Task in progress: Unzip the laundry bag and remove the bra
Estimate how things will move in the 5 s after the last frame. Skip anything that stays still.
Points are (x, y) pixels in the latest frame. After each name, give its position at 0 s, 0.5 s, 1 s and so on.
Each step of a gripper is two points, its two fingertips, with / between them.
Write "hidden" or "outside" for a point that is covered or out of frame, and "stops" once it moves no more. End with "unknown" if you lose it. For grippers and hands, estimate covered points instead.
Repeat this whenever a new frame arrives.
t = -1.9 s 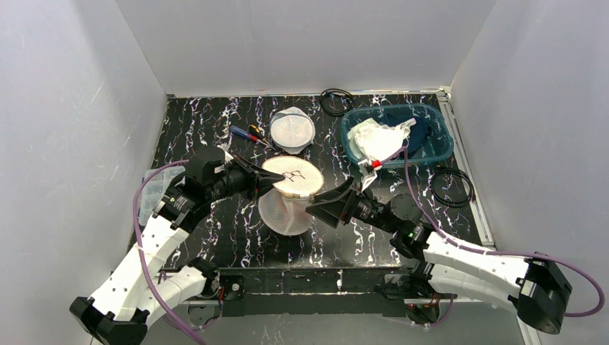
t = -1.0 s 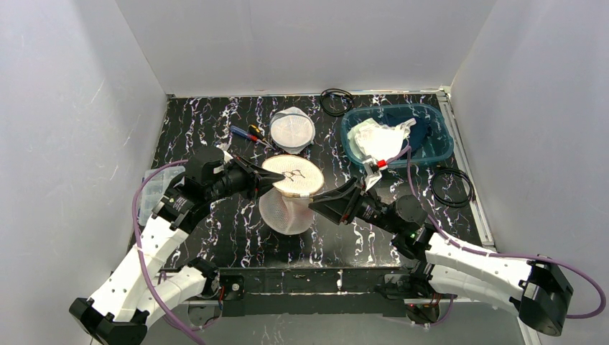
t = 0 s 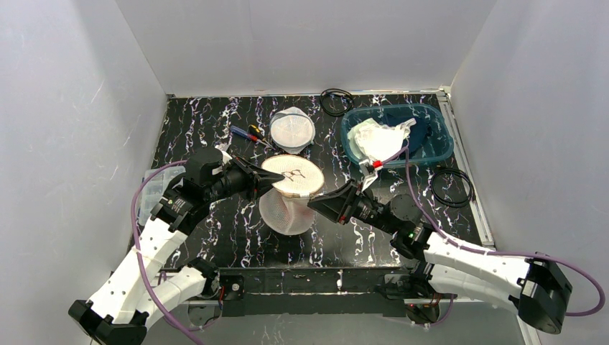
white mesh laundry bag with beige rim: (290, 194) (292, 195) (297, 197) (318, 199) (322, 205) (322, 208) (322, 212) (322, 214) (312, 211) (312, 208) (307, 213)
robot's left gripper: (283, 178)/(283, 176) (283, 179)/(284, 177) (287, 181)/(287, 180) (305, 189)/(310, 184) (278, 202)/(295, 188) (280, 229)/(294, 215) (291, 220)/(304, 210) (303, 209)/(304, 208) (299, 200)/(300, 199) (295, 198)/(297, 198) (274, 207)/(290, 203)
robot's right gripper: (308, 202)/(309, 200) (312, 201)/(312, 201) (326, 200)/(326, 200) (338, 213)/(338, 213) (331, 223)/(331, 223) (307, 238)/(308, 238) (306, 235)/(307, 235) (313, 235)/(313, 235) (331, 231)/(331, 231) (317, 237)/(317, 237) (305, 241)/(305, 240)

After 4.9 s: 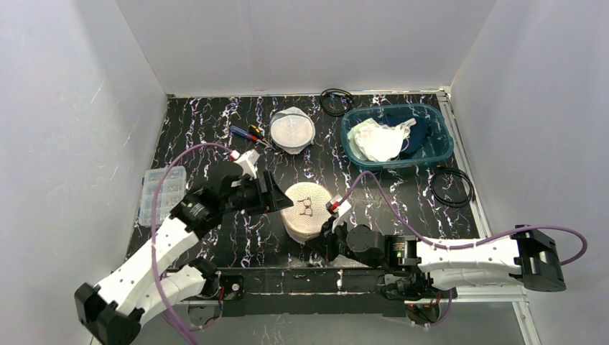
robot's left gripper: (276, 206)/(292, 203) (279, 236)/(292, 227) (285, 223)/(289, 220) (285, 214)/(286, 213) (297, 201)/(298, 200) (284, 217)/(298, 213) (282, 232)/(298, 224) (293, 225)/(295, 224) (289, 218)/(290, 218) (289, 211)/(290, 210) (280, 218)/(297, 212)
robot's right gripper: (306, 241)/(306, 241) (295, 241)/(295, 241) (292, 242)/(292, 242) (307, 236)/(307, 235) (324, 233)/(324, 233) (316, 240)/(317, 240) (303, 242)/(303, 242) (302, 242)/(303, 242) (305, 239)/(306, 239) (319, 233)/(319, 233) (317, 238)/(318, 238)

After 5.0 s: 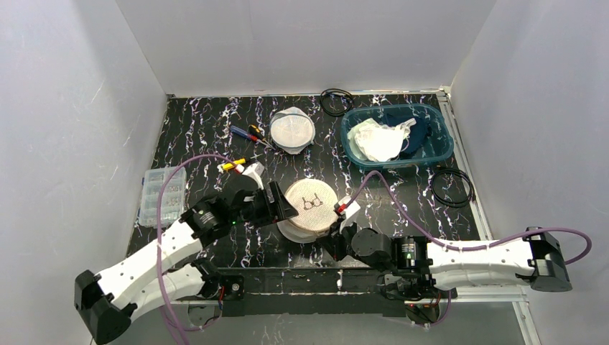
white mesh laundry bag with beige rim: (307, 211) (301, 213) (302, 217) (300, 217) (307, 213) (305, 215) (301, 219) (301, 218) (304, 211) (301, 213) (290, 219)
robot's left gripper: (280, 218)/(297, 213) (288, 242)/(305, 236) (285, 229)/(291, 226) (282, 218)/(284, 217) (286, 210)/(298, 205) (272, 227)/(288, 218) (282, 227)/(292, 221) (286, 216)/(288, 215) (287, 206)/(289, 206) (275, 211)/(289, 203) (270, 241)/(285, 230)
robot's right gripper: (317, 238)/(317, 238) (300, 245)/(300, 245) (299, 245)/(299, 245) (312, 241)/(313, 241) (321, 239)/(321, 238) (301, 240)/(302, 240) (294, 241)/(295, 241) (303, 237)/(303, 237) (321, 233)/(321, 233) (313, 238)/(313, 238) (290, 238)/(291, 238)

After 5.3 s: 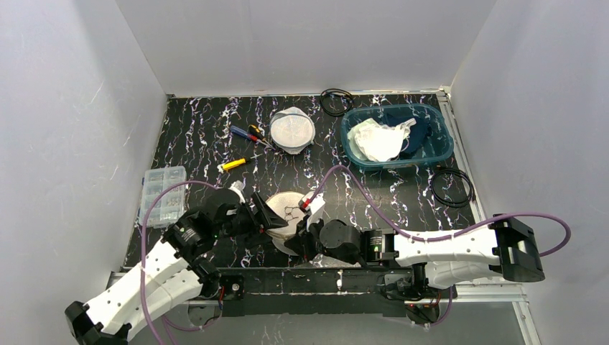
white mesh laundry bag with beige rim: (290, 222) (291, 223) (292, 224) (293, 223) (293, 225) (295, 226) stops
robot's left gripper: (273, 237)/(287, 223) (280, 222)/(281, 221) (278, 221)/(279, 220) (279, 219)/(280, 218) (277, 223)/(289, 213) (274, 235)/(288, 224) (280, 232)/(291, 224) (287, 225)/(288, 224) (278, 227)/(290, 219) (281, 228)/(286, 225) (290, 226)/(290, 225)
robot's right gripper: (285, 242)/(285, 242) (293, 240)/(293, 240) (306, 238)/(307, 238) (312, 235)/(312, 235) (315, 236)/(315, 236) (296, 242)/(296, 242) (291, 242)/(291, 242) (303, 241)/(303, 241) (302, 246)/(320, 239) (301, 231)/(315, 237) (300, 219)/(312, 228)

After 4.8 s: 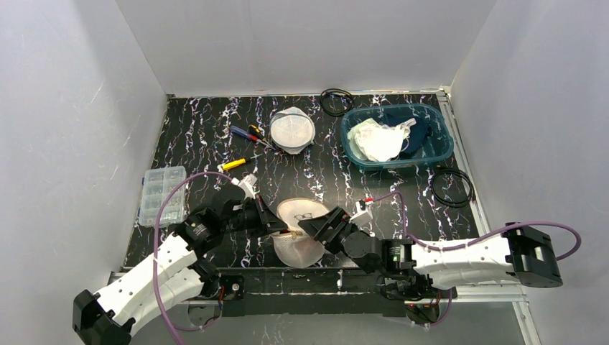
white mesh laundry bag with beige rim: (301, 232) (296, 218) (281, 205) (280, 217) (295, 224) (295, 225) (280, 212) (276, 201) (291, 216) (298, 219) (302, 220)
red and black bra: (296, 235) (294, 233) (281, 224) (283, 234) (295, 238) (297, 239) hidden hidden hidden hidden hidden
robot's left gripper: (287, 226)/(288, 226) (288, 229)/(289, 228) (236, 220)/(252, 214) (234, 226)/(252, 221) (262, 228)/(278, 227) (273, 233)/(274, 233) (259, 187)/(260, 187) (269, 175)/(271, 175) (279, 192)/(281, 192) (288, 196)/(290, 196) (291, 198)/(293, 198)
robot's right gripper: (300, 221)/(313, 231) (304, 213)/(304, 213) (272, 197)/(272, 197) (305, 212)/(305, 212) (310, 213)/(310, 213) (312, 215)/(312, 215) (326, 222)/(329, 205) (320, 194)/(331, 190) (313, 190)/(328, 192) (294, 197)/(310, 202) (297, 195)/(307, 199)

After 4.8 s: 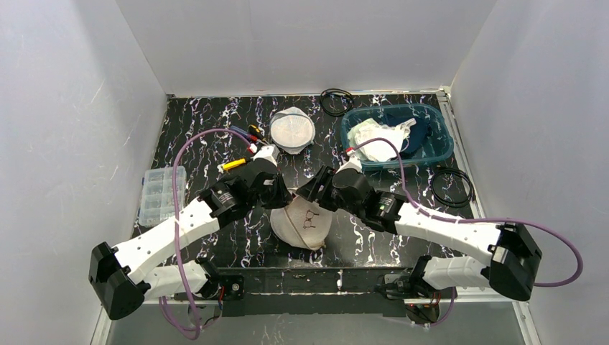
white mesh laundry bag with beige rim: (302, 220) (303, 220) (300, 211) (319, 211) (317, 212) (315, 215) (316, 222) stops
robot's left gripper: (291, 197)/(292, 197) (290, 199)/(292, 199) (277, 196)/(279, 196) (273, 206)/(275, 206) (272, 211)/(273, 211) (264, 217)/(266, 217) (266, 218)/(269, 218) (261, 223)/(273, 221) (266, 229)/(267, 228) stops
robot's right gripper: (298, 190)/(311, 196) (302, 198)/(302, 198) (332, 188)/(332, 188) (373, 203)/(391, 202) (319, 205)/(331, 200) (292, 226)/(299, 221) (301, 247)/(310, 236) (293, 229)/(307, 217) (276, 222)/(295, 209) stops

